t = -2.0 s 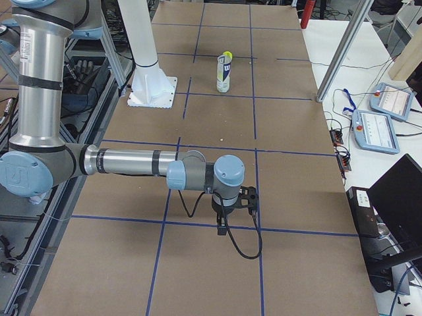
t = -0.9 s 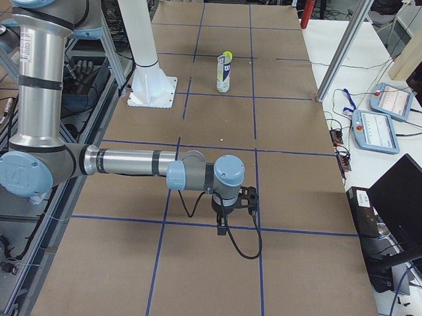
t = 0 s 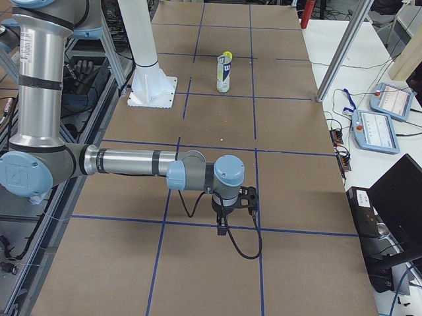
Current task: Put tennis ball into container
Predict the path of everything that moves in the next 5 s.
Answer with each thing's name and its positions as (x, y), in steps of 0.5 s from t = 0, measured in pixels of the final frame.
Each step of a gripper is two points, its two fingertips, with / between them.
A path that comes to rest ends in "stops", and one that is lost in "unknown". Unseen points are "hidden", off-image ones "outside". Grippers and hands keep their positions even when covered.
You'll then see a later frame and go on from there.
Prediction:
yellow tennis ball: (227, 57) (227, 57) (227, 57) (227, 57) (227, 57) (227, 57) (227, 57) (227, 57) (227, 57) (228, 46) (229, 45)
robot's left gripper: outside outside outside/(246, 1) (246, 12)/(244, 17) (240, 30)/(240, 35) (232, 48)/(232, 54) (229, 53)/(229, 60) (227, 56)/(227, 63) (226, 58)/(226, 64) (227, 48)/(227, 52) (228, 35)/(229, 40)

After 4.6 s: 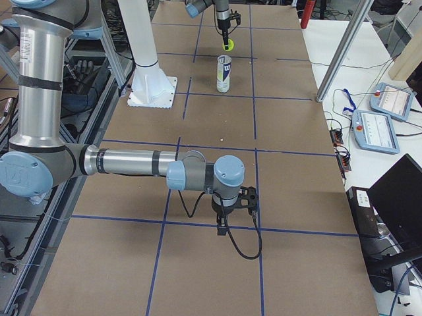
yellow tennis ball: (228, 45) (229, 44) (230, 44) (228, 47) (225, 50) (224, 60) (224, 64) stops
robot's left gripper: (228, 45)/(228, 50) (228, 35)/(229, 39) (228, 45)/(231, 50) (223, 52)/(225, 57) (222, 50)/(224, 58) (222, 48)/(224, 56) (237, 37)/(236, 44) (251, 13)/(247, 20) outside/(242, 1) outside outside

